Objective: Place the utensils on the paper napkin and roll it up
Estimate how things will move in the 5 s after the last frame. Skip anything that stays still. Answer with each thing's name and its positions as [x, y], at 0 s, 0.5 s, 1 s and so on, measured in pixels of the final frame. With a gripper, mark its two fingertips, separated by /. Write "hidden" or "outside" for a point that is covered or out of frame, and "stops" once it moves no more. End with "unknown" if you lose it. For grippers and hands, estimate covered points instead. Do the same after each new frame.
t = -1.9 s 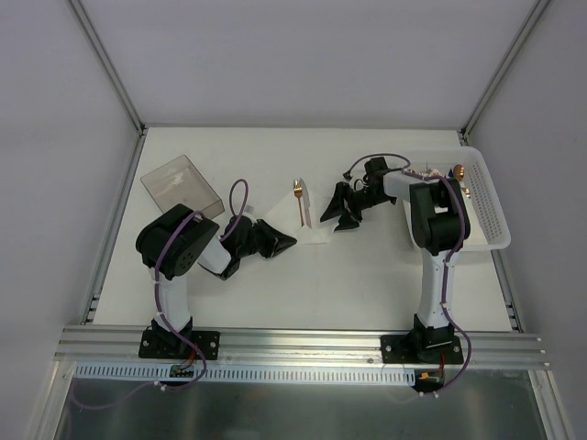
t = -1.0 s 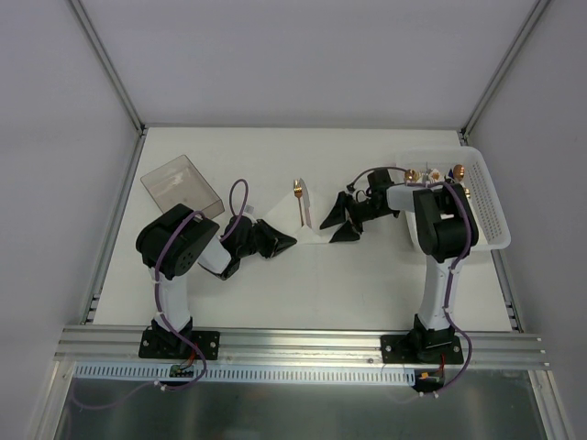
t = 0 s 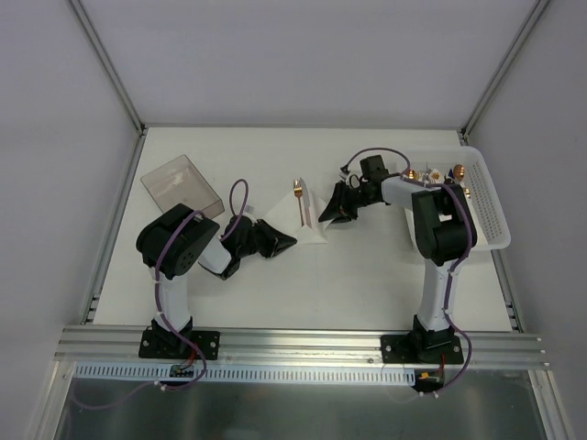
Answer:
white paper napkin: [297, 218] [294, 218] [291, 218] [290, 218] [291, 219] [293, 219] [295, 218] [297, 220] [299, 220] [301, 223] [302, 233]
robot's left gripper: [295, 240]/[296, 239] [296, 240]/[296, 239] [296, 240]/[296, 239] [295, 240]/[296, 239] [280, 224]/[282, 220] [280, 224]/[281, 223] [289, 222]/[290, 222] [295, 225]/[295, 224] [298, 225]/[298, 225] [299, 228]/[299, 228] [300, 234]/[300, 234]
robot's right gripper: [320, 220]/[322, 222] [309, 221]/[309, 221] [299, 223]/[299, 223] [296, 228]/[298, 230] [287, 221]/[297, 230] [288, 222]/[294, 228] [295, 227]/[295, 227] [297, 230]/[297, 230] [301, 220]/[301, 220] [310, 232]/[310, 232] [301, 252]/[301, 252]

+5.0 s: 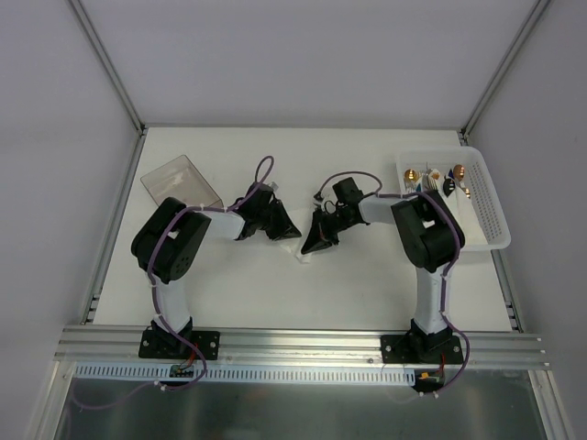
robot's left gripper: [300, 234]/[300, 234] [299, 235]/[300, 235] [299, 235]/[300, 235] [293, 234]/[296, 233] [301, 238]/[304, 237] [304, 247]/[305, 246] stops
robot's right gripper: [302, 252]/[302, 252] [306, 211]/[306, 211] [311, 220]/[311, 220] [311, 220]/[311, 220] [311, 220]/[311, 220] [311, 220]/[311, 220] [310, 222]/[311, 222] [313, 224]/[313, 224] [320, 212]/[323, 214] [319, 209]/[321, 211] [322, 215]/[323, 216]

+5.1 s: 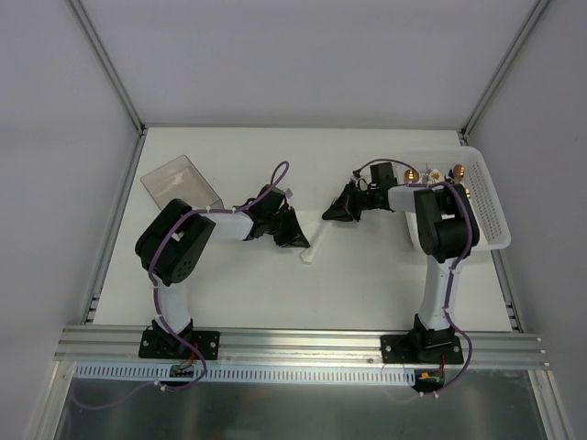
white paper napkin: [310, 234] [306, 233] [292, 236] [290, 234] [294, 232] [292, 232] [295, 235] stops
robot's left gripper: [307, 246]/[308, 245] [300, 246]/[300, 245] [282, 253]/[283, 253] [287, 252]/[287, 251] [292, 248]/[292, 248] [291, 247]/[291, 247] [272, 241]/[278, 237] [260, 228]/[270, 223] [271, 218]/[279, 215] [276, 219]/[276, 219] [290, 215]/[290, 215]
robot's right gripper: [323, 216]/[323, 217] [320, 211]/[321, 213] [302, 213]/[304, 215] [303, 224]/[305, 226] [305, 221]/[306, 222] [310, 220]/[310, 220] [313, 221]/[313, 221] stops

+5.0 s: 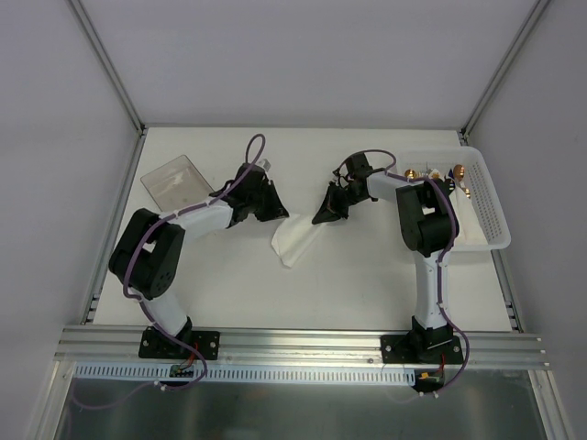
white paper napkin: [297, 236] [299, 239] [302, 240] [303, 238] [303, 239] [302, 240] [302, 242] [310, 247] [318, 251] [321, 252] [323, 253]
robot's left gripper: [288, 215]/[289, 214] [304, 239]/[304, 239] [306, 238]/[306, 238] [306, 238]/[306, 237] [306, 237]/[306, 237] [298, 234]/[299, 234] [308, 236]/[308, 236] [327, 249]/[328, 249] [336, 253]/[336, 252] stops
robot's right gripper: [314, 222]/[314, 222] [314, 223]/[314, 223] [314, 219]/[316, 220] [319, 212]/[320, 213] [320, 222]/[322, 223] [323, 227]/[323, 227] [323, 228]/[323, 228] [324, 230]/[324, 230] [325, 232]/[325, 232] [329, 218]/[329, 218] [328, 220]/[328, 220]

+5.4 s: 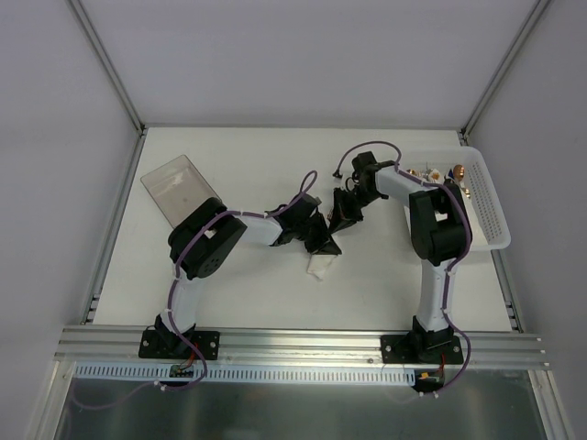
robot's left gripper: [339, 254]/[339, 254] [336, 254]/[339, 253] [322, 250]/[326, 250] [327, 263]/[327, 263] [327, 260]/[327, 260] [330, 256]/[330, 256] stops
robot's right gripper: [329, 232]/[329, 232] [329, 239]/[329, 239] [330, 240]/[330, 240] [330, 241]/[330, 241] [328, 233]/[333, 234] [334, 227]/[343, 228] [333, 230]/[340, 230] [333, 230]/[339, 231] [332, 230]/[339, 231] [332, 230]/[334, 230] [328, 230]/[329, 230]

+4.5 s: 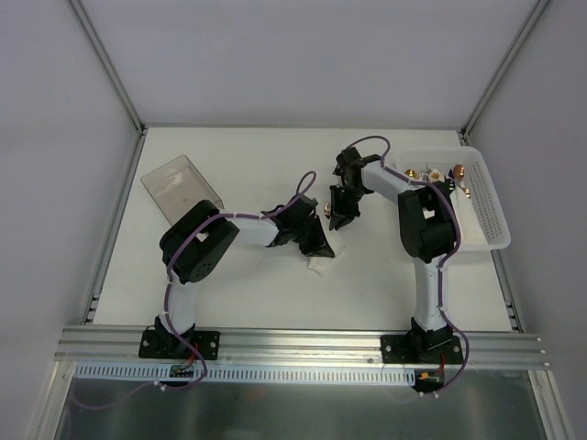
white paper napkin: [327, 248] [321, 248] [316, 248] [315, 247] [315, 246] [313, 246] [313, 246] [313, 246] [313, 249] [313, 252] [313, 254]
copper fork: [327, 225] [322, 225] [319, 225] [316, 225] [314, 223] [313, 221] [311, 218] [310, 218] [310, 221] [309, 224] [307, 225]
robot's left gripper: [331, 255]/[331, 255] [327, 254]/[327, 254] [325, 254]/[327, 253] [308, 249]/[320, 245] [289, 233]/[302, 228] [303, 233]/[313, 228] [304, 227]/[312, 225] [307, 238]/[312, 235] [309, 240]/[313, 237] [311, 239]/[315, 236] [316, 239]/[317, 238]
robot's right gripper: [332, 229]/[334, 230] [327, 230]/[329, 230] [325, 228]/[326, 229] [323, 229]/[324, 229] [323, 227]/[323, 227] [320, 225]/[320, 225] [317, 223]/[317, 223] [316, 223]/[316, 223] [316, 226]/[316, 226] [313, 231]/[313, 231] [312, 231]/[312, 231]

